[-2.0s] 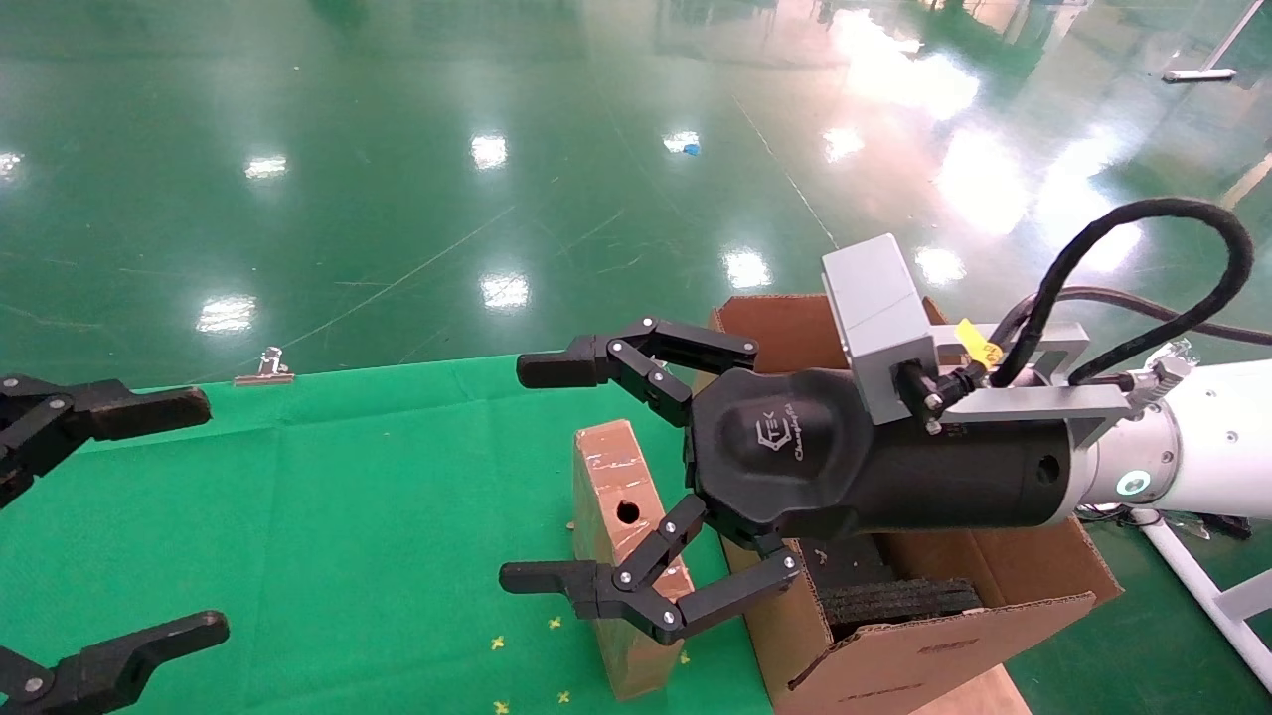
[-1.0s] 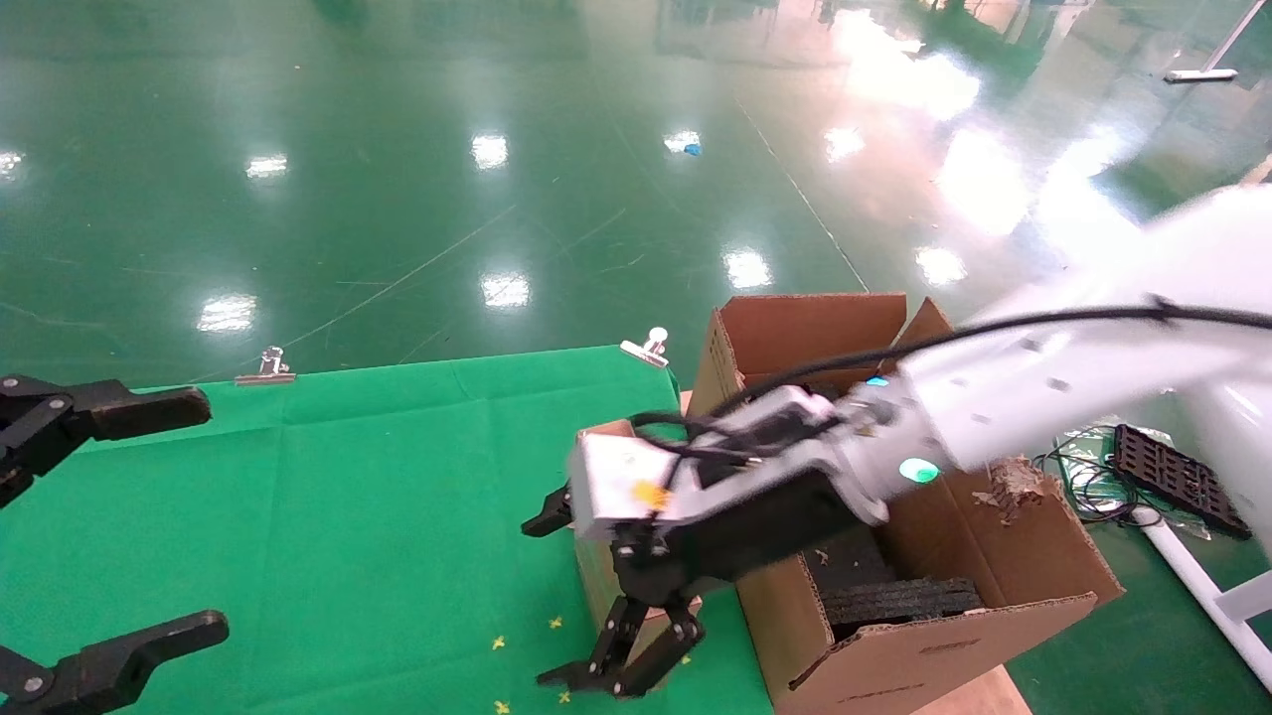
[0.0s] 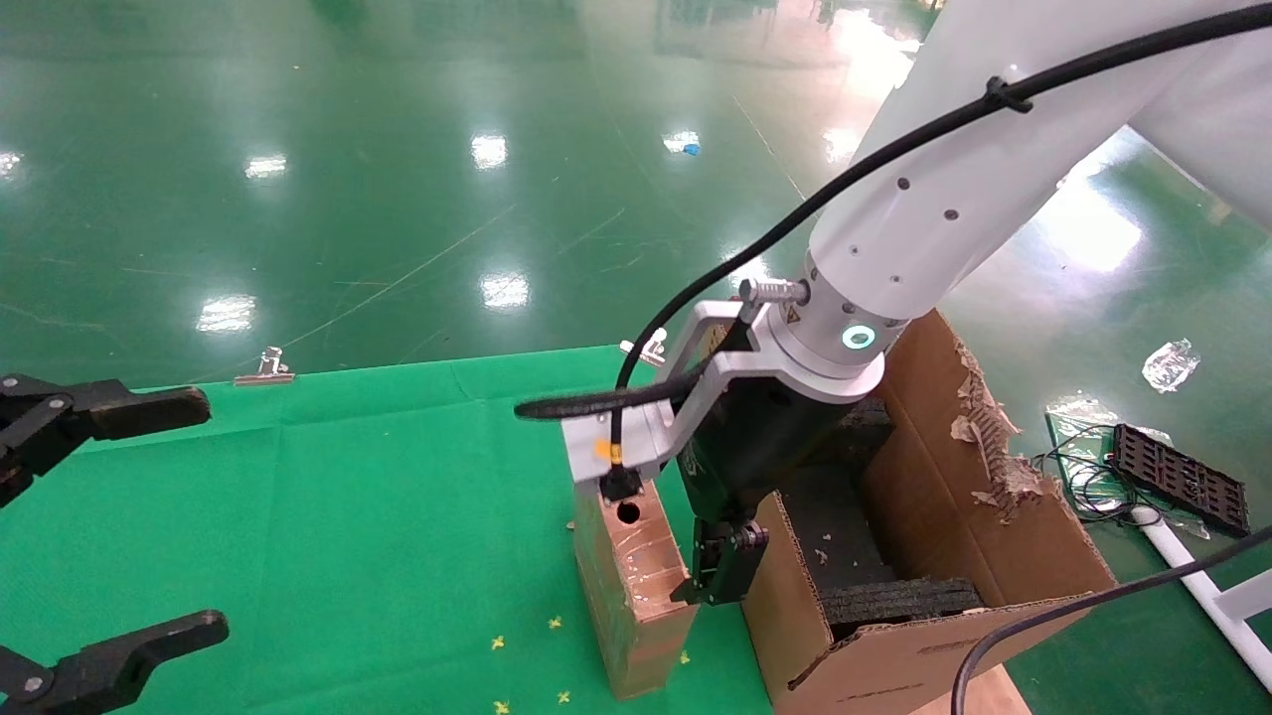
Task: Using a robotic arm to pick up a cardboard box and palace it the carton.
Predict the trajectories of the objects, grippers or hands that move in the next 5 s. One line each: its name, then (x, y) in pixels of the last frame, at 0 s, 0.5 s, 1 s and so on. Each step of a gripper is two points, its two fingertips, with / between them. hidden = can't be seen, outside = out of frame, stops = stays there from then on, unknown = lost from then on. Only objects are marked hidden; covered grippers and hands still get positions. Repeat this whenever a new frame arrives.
small brown cardboard box: (632, 558) (632, 558) (634, 558) (645, 557) (649, 523) (642, 441) (892, 185) (976, 397) (969, 432) (962, 477) (940, 492)
robot's left gripper: (109, 609)/(105, 412) (109, 609)/(105, 412) (109, 609)/(105, 412) (113, 605)/(108, 414) (135, 573)/(129, 431) (155, 526)/(151, 463) (158, 500)/(158, 486) (158, 501)/(157, 485) (155, 528)/(151, 462) (134, 575)/(128, 430) (113, 605)/(108, 414)
robot's right gripper: (679, 558)/(666, 462) (616, 532)/(661, 470) (615, 543)/(664, 487) (640, 559)/(682, 503) (660, 553)/(688, 514) (689, 366)/(702, 352) (908, 226)/(923, 221) (985, 361)/(1000, 359) (990, 412)/(1006, 409) (974, 465)/(988, 462) (948, 486)/(959, 483)

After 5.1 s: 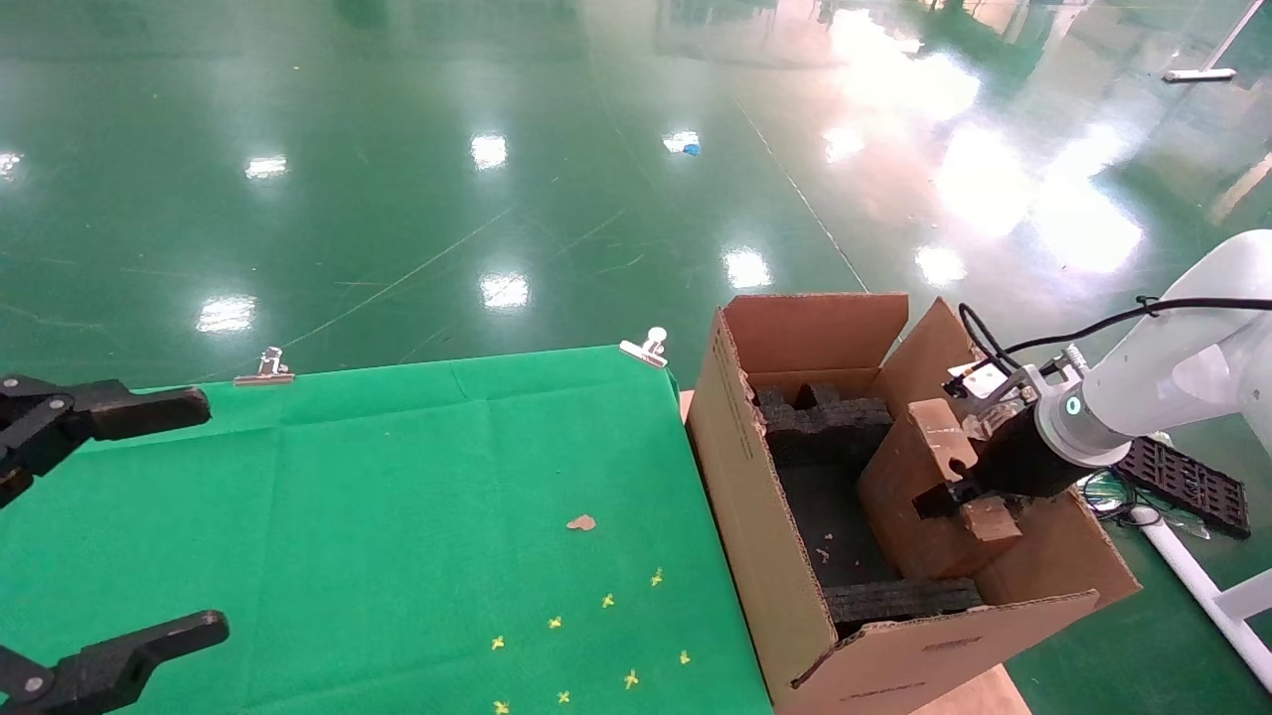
small brown cardboard box: (936, 495) (934, 487) (922, 506) (901, 539) (892, 552) stops
robot's right gripper: (947, 483)/(957, 480) (951, 471)/(967, 467) (935, 454)/(971, 442) (915, 293)/(972, 270) (847, 249)/(903, 221) (683, 328)/(725, 291) (572, 386)/(604, 325) (520, 450)/(542, 343) (519, 551)/(527, 380) stops

